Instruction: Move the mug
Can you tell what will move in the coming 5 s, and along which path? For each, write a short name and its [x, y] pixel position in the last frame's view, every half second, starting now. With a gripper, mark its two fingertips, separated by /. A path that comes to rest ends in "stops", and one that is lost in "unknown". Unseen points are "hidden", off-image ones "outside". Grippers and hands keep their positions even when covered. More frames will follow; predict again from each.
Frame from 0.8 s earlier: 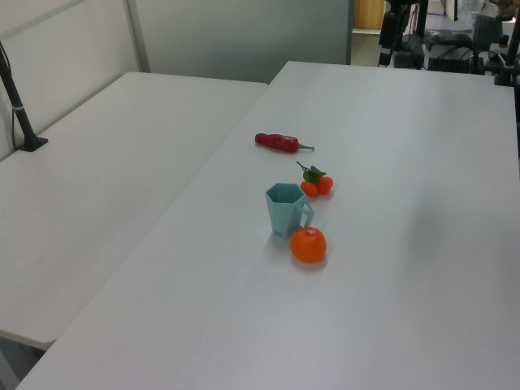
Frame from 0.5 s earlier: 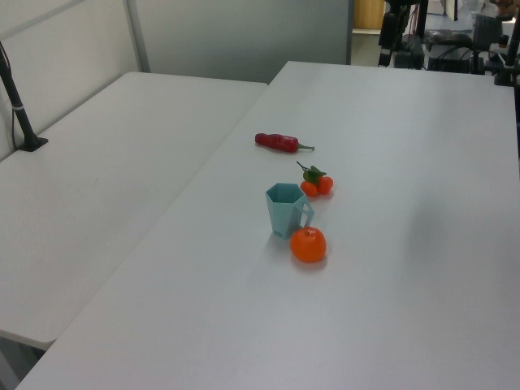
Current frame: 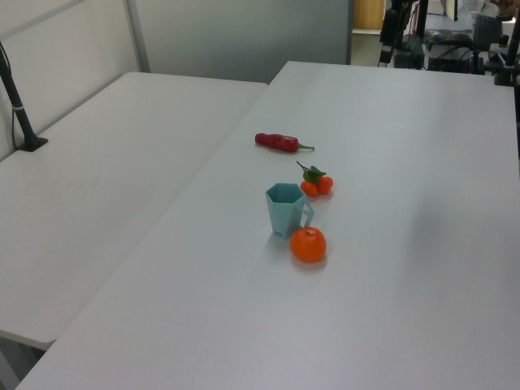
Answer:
teal hexagonal mug: [288, 210] [288, 210] [288, 210] [288, 210] [288, 210] [288, 210] [288, 210] [291, 207] [292, 205] [297, 186] [318, 152]
gripper: [395, 51]/[385, 64] [395, 52]/[385, 64] [397, 62]/[389, 75] [377, 99]/[354, 111] [339, 152]/[311, 163] [323, 186]/[296, 200] [318, 206]/[295, 221] [308, 215]/[302, 219] [306, 216]/[305, 217] [306, 203]/[304, 204] [334, 158]/[333, 159]

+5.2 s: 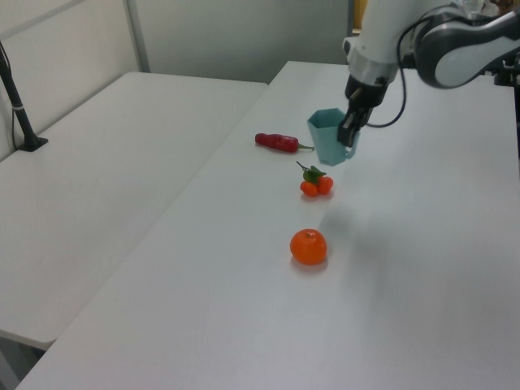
teal hexagonal mug: [331, 136] [383, 124] [406, 138] [412, 150] [416, 150] [420, 150] stops
gripper: [351, 145]/[350, 146] [403, 126]/[403, 128] [426, 140]/[426, 141] [431, 157]/[430, 158] [433, 157]/[432, 159] [437, 151]/[433, 166] [442, 151]/[436, 167] [441, 136]/[435, 151] [441, 89]/[436, 103] [436, 49]/[424, 62] [410, 48]/[400, 58]

